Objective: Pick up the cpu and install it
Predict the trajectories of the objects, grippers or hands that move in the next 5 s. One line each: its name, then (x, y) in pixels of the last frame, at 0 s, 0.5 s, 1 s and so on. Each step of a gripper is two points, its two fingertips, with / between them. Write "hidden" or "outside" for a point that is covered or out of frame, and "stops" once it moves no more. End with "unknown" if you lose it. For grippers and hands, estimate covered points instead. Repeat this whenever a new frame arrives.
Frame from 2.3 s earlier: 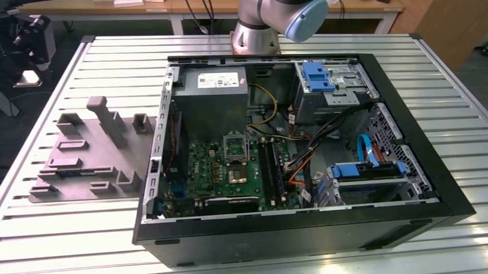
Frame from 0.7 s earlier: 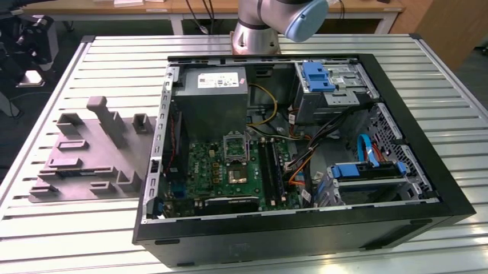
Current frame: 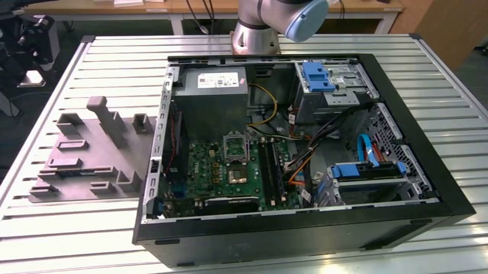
silver square CPU: (30, 78) (32, 78) (33, 78) (34, 78) (34, 78) (35, 78) (36, 78) (37, 78) stops

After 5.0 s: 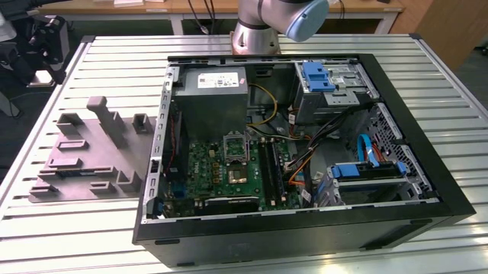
silver square CPU: (41, 78) (45, 78) (48, 78) (50, 78) (52, 78) (54, 78) (55, 78) (56, 78) (58, 77) stops
gripper: (62, 88)/(36, 88) (65, 88)/(40, 88) (70, 87)/(44, 88) (72, 87)/(46, 88) (74, 87)/(48, 87) (75, 87)/(50, 87) (76, 87)/(51, 87) (77, 87)/(52, 87) (78, 87)/(53, 87) stops

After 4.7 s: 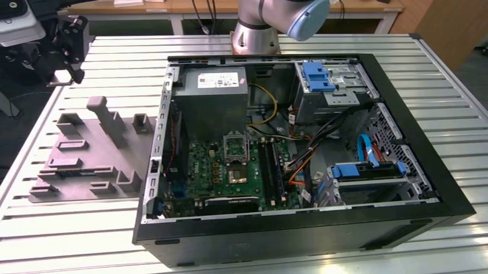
silver square CPU: (60, 77) (62, 77) (64, 77) (65, 77) (67, 77) (68, 77) (70, 77) (71, 77) stops
gripper: (80, 87)/(55, 87) (82, 87)/(57, 87) (84, 86)/(59, 87) (85, 86)/(60, 87) (87, 86)/(62, 87) (88, 86)/(63, 87) (89, 86)/(64, 87) (92, 86)/(67, 86) stops

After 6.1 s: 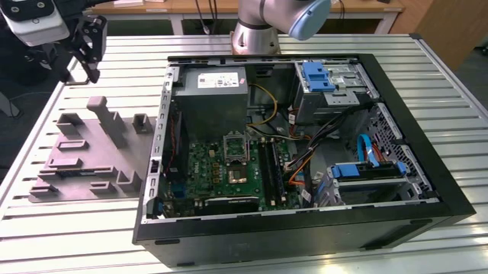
silver square CPU: (77, 76) (78, 76) (80, 76) (81, 76) (82, 76) (85, 76) (87, 76) (89, 76) (90, 76) stops
gripper: (96, 86)/(71, 86) (97, 86)/(72, 86) (99, 86)/(74, 86) (100, 86)/(75, 86) (102, 85)/(77, 86) (104, 85)/(80, 86) (106, 85)/(82, 86) (108, 85)/(83, 85) (110, 85)/(85, 85) stops

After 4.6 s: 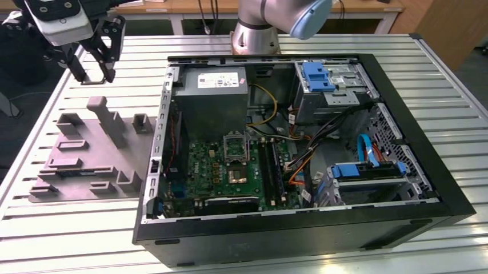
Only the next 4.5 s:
silver square CPU: (92, 76) (94, 76) (96, 75) (98, 75) (99, 75) (101, 75) (103, 75) (105, 75) (108, 75) (111, 75)
gripper: (111, 85)/(87, 85) (113, 85)/(88, 85) (115, 85)/(90, 85) (116, 85)/(91, 85) (118, 85)/(93, 85) (119, 84)/(95, 85) (121, 84)/(97, 85) (123, 84)/(98, 85) (125, 84)/(101, 85) (128, 84)/(103, 84)

